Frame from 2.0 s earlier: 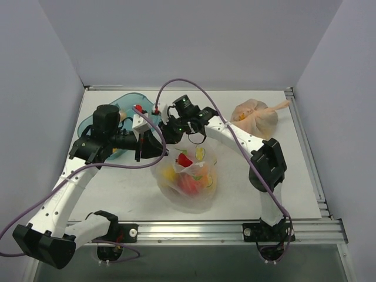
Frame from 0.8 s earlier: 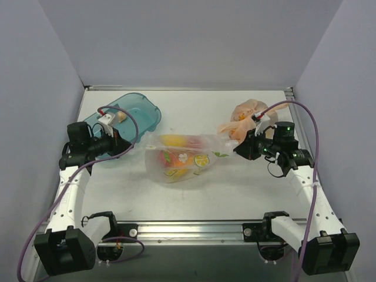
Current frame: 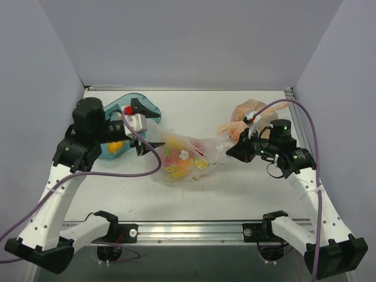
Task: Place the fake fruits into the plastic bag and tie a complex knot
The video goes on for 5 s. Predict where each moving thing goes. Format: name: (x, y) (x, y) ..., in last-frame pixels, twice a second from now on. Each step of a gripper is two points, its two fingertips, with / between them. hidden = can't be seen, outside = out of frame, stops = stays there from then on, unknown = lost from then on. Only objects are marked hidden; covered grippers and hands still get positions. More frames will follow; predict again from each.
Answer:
clear printed plastic bag of fake fruit: (184, 157) (183, 159) (184, 160) (186, 163) (185, 162) (185, 162) (185, 162) (185, 164) stops
robot's left gripper: (159, 115)/(165, 142) (190, 128)/(187, 150) (187, 152)/(187, 152) (184, 168)/(184, 168) (181, 163)/(181, 163) (181, 165)/(181, 165) (183, 166)/(183, 166) (186, 166)/(185, 171) (134, 112)/(146, 132) (132, 132)/(140, 150) (147, 151)/(157, 167)
robot's right gripper: (227, 152)/(228, 151) (228, 154)/(229, 153) (229, 154)/(230, 153) (224, 147)/(226, 146) (230, 159)/(241, 139) (212, 164)/(216, 144) (208, 146)/(208, 144) (211, 148)/(212, 147) (211, 151)/(212, 150) stops

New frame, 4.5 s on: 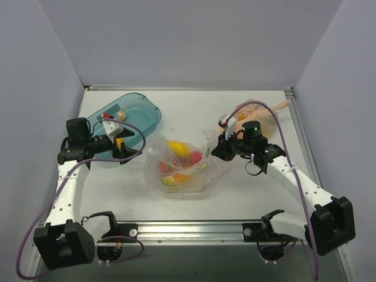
clear printed plastic bag of fake fruit: (183, 165) (183, 165) (184, 165) (183, 165) (184, 165) (184, 168) (183, 175) stops
robot's left gripper: (134, 133)/(142, 151) (147, 151)/(158, 167) (154, 150)/(170, 159) (146, 129)/(163, 135) (160, 131)/(172, 136) (179, 150)/(179, 150) (186, 169)/(186, 169) (176, 160)/(176, 176) (157, 160)/(165, 169) (164, 160)/(175, 168) (175, 148)/(184, 155)
robot's right gripper: (211, 153)/(213, 152) (211, 154)/(212, 153) (210, 154)/(211, 153) (210, 155)/(211, 153) (210, 155)/(210, 154) (210, 155)/(211, 154) (196, 157)/(196, 155) (194, 161)/(194, 160) (195, 160)/(195, 158) (191, 160)/(191, 158) (190, 159)/(190, 157)

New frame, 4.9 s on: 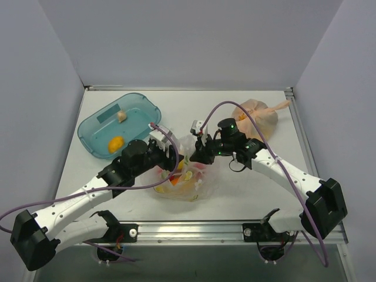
clear printed plastic bag of fake fruit: (184, 173) (183, 177) (185, 181) (187, 183) (187, 183) (187, 182) (187, 184) (187, 183) (186, 184) stops
robot's left gripper: (173, 148)/(184, 156) (182, 163)/(182, 163) (189, 171)/(189, 171) (190, 167)/(189, 173) (177, 160)/(178, 170) (191, 161)/(191, 161) (198, 166)/(198, 166) (188, 157)/(188, 167) (172, 132)/(175, 146) (187, 141)/(185, 156) (193, 155)/(190, 163)
robot's right gripper: (189, 159)/(190, 158) (199, 156)/(199, 154) (194, 171)/(193, 159) (192, 167)/(192, 165) (193, 167)/(193, 165) (192, 172)/(191, 160) (193, 177)/(190, 161) (190, 169)/(189, 164) (192, 170)/(192, 168) (194, 176)/(192, 174) (194, 176)/(193, 174)

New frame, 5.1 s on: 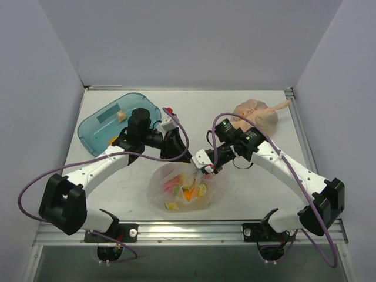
robot's left gripper: (193, 158)/(192, 161) (182, 150)/(182, 150) (181, 147)/(181, 147) (183, 150)/(183, 150) (184, 151)/(184, 151) (181, 144)/(181, 144) (176, 142)/(176, 142) (176, 147)/(176, 147) (176, 149)/(176, 149) (176, 149)/(176, 151) (179, 136)/(179, 153)
robot's right gripper: (194, 176)/(193, 173) (199, 172)/(197, 169) (202, 177)/(198, 162) (192, 164)/(192, 143) (186, 164)/(185, 153) (196, 165)/(196, 163) (203, 167)/(203, 165) (203, 170)/(210, 148) (201, 162)/(207, 143) (201, 157)/(201, 155) (201, 159)/(201, 157)

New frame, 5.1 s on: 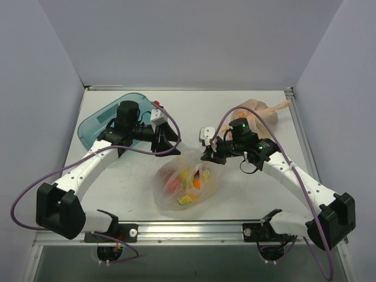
clear printed plastic bag of fake fruit: (186, 180) (186, 180) (186, 181) (184, 181) (183, 182) (183, 182) (196, 177) (196, 179) (197, 179) (196, 177) (194, 177)
robot's left gripper: (181, 140)/(181, 152) (187, 159)/(187, 159) (196, 179)/(196, 179) (191, 184)/(191, 184) (185, 181)/(185, 181) (185, 165)/(185, 165) (189, 151)/(189, 151) (195, 170)/(195, 170) (201, 168)/(201, 168) (196, 170)/(196, 170) (193, 176)/(193, 176)
robot's right gripper: (201, 159)/(201, 157) (197, 157)/(198, 155) (200, 162)/(201, 160) (202, 168)/(206, 147) (196, 174)/(191, 155) (195, 159)/(195, 158) (200, 155)/(201, 155) (203, 162)/(203, 163) (205, 161)/(206, 163) (210, 150)/(216, 150) (208, 159)/(209, 158)

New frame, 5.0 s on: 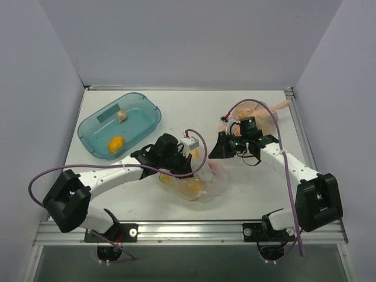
clear printed plastic bag of fake fruit: (194, 177) (194, 177) (194, 170) (195, 172) (194, 173) (191, 173) (190, 173) stops
robot's left gripper: (193, 175)/(193, 175) (202, 171)/(202, 171) (201, 156)/(201, 156) (192, 165)/(192, 165) (198, 169)/(198, 169) (201, 162)/(201, 162) (201, 162)/(201, 162) (198, 154)/(198, 154) (193, 156)/(193, 156) (191, 160)/(191, 160) (191, 159)/(191, 159)
robot's right gripper: (209, 157)/(210, 157) (202, 173)/(203, 173) (194, 169)/(196, 169) (201, 166)/(203, 165) (194, 172)/(200, 168) (187, 171)/(192, 168) (188, 169)/(194, 164) (182, 171)/(187, 165) (196, 160)/(201, 155) (199, 160)/(204, 156) (190, 159)/(191, 159)

